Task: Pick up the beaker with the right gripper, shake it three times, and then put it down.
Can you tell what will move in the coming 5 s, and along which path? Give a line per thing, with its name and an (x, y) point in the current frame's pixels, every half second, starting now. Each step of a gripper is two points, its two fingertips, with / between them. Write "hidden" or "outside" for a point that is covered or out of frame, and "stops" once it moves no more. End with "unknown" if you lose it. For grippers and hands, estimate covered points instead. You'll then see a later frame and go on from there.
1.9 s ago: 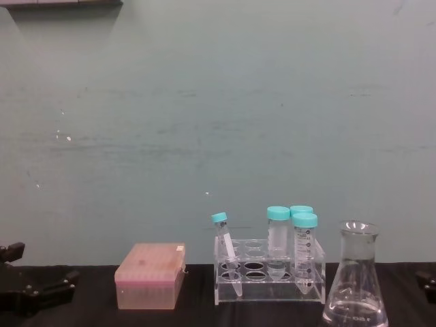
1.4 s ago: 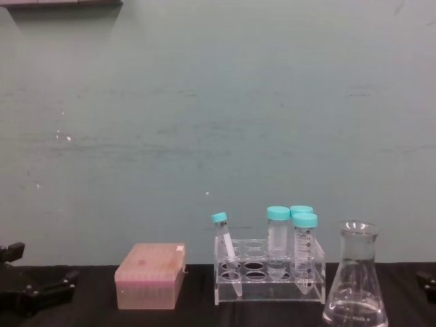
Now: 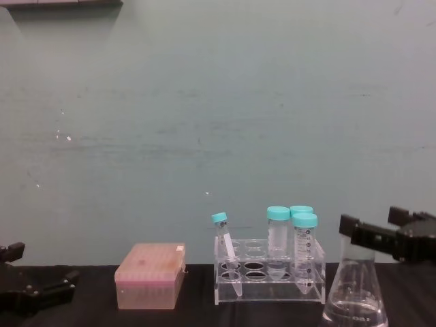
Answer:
robot's right gripper: (342, 234)/(389, 223) (332, 263)/(379, 249) (324, 272)/(371, 260) (323, 272)/(371, 263) (323, 274)/(371, 264) (316, 275)/(364, 263) (317, 277)/(364, 263) (320, 279)/(367, 266) (318, 274)/(365, 262) (322, 266)/(370, 255) (322, 265)/(370, 253)

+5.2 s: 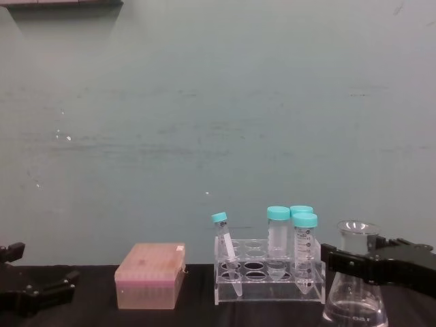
clear glass conical flask: (356, 285) (358, 284) (361, 282) (360, 278) (347, 262) (337, 242) (336, 258) (407, 248) (435, 224) (423, 230) (402, 247)
robot's right gripper: (322, 265)/(369, 254) (332, 262)/(359, 256) (335, 262)/(357, 257) (339, 244)/(361, 238) (337, 214)/(357, 217) (356, 190)/(366, 210) (351, 208)/(362, 229) (387, 228)/(408, 217) (409, 222)/(420, 195) (390, 210)/(408, 190) (360, 219)/(381, 214)

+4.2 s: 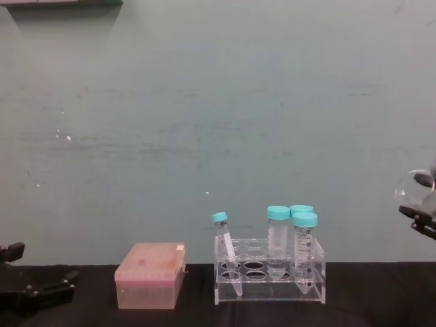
clear glass conical flask: (435, 219) (415, 237) (394, 254) (377, 268) (377, 266) (355, 246) (340, 236) (346, 250) (376, 254) (419, 233) (435, 227)
robot's right gripper: (406, 219)/(418, 192) (381, 203)/(402, 192) (353, 225)/(375, 220) (351, 229)/(373, 224) (352, 227)/(373, 223) (348, 215)/(369, 215) (353, 187)/(364, 207) (358, 197)/(366, 221) (375, 227)/(396, 227) (405, 229)/(419, 205) (410, 227)/(422, 201)

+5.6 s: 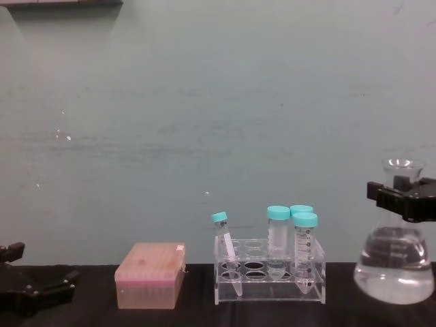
clear glass conical flask: (396, 241) (390, 252) (384, 263) (360, 245) (339, 231) (343, 238) (403, 264) (422, 235) (420, 235) (377, 241) (376, 247)
robot's right gripper: (370, 201)/(391, 195) (359, 218)/(381, 214) (358, 222)/(380, 219) (359, 217)/(380, 216) (356, 181)/(366, 203) (353, 193)/(363, 216) (368, 230)/(390, 218) (377, 223)/(392, 198) (375, 219)/(391, 195) (351, 199)/(373, 195) (350, 209)/(372, 204)

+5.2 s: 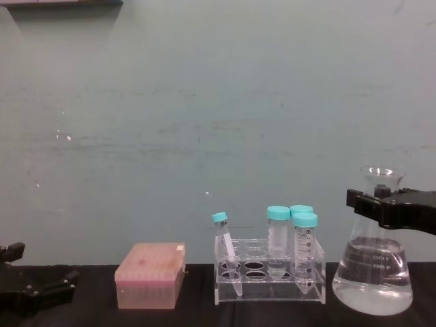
clear glass conical flask: (375, 249) (375, 249) (397, 251) (390, 266) (385, 274) (383, 276) (407, 273) (410, 273) (399, 277) (383, 282) (375, 285)
robot's right gripper: (350, 208)/(372, 204) (350, 207)/(372, 203) (372, 210)/(394, 206) (368, 225)/(390, 222) (362, 233)/(384, 230) (363, 236)/(384, 233) (386, 231)/(407, 227) (391, 229)/(412, 227) (377, 238)/(399, 235) (360, 246)/(381, 242) (354, 250)/(374, 247)

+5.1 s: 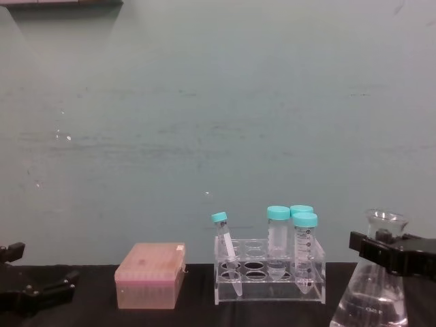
clear glass conical flask: (374, 286) (372, 287) (372, 286) (369, 287) (366, 287) (362, 287) (361, 288) (360, 288) stops
robot's right gripper: (353, 251)/(374, 248) (351, 253)/(371, 249) (350, 252)/(371, 248) (348, 253)/(369, 249) (346, 253)/(367, 250) (342, 254)/(362, 250) (340, 256)/(360, 252) (339, 258)/(360, 254) (336, 258)/(357, 254) stops

